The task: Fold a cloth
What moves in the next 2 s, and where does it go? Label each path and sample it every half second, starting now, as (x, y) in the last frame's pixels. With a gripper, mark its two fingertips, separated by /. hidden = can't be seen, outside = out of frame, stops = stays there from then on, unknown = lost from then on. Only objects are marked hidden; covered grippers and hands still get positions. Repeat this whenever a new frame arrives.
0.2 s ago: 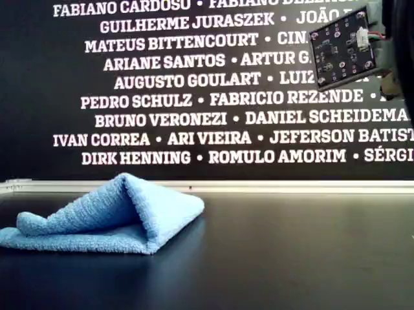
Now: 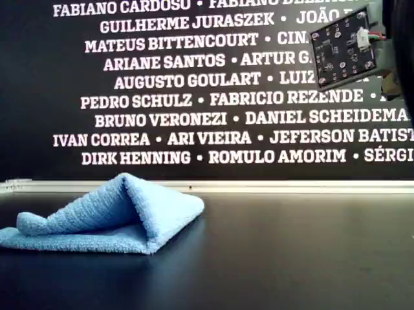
robot gripper: (393, 98)/(385, 97) (393, 98)/(385, 97) (396, 111)/(387, 109) (406, 151)/(398, 148) (413, 183)/(407, 178)

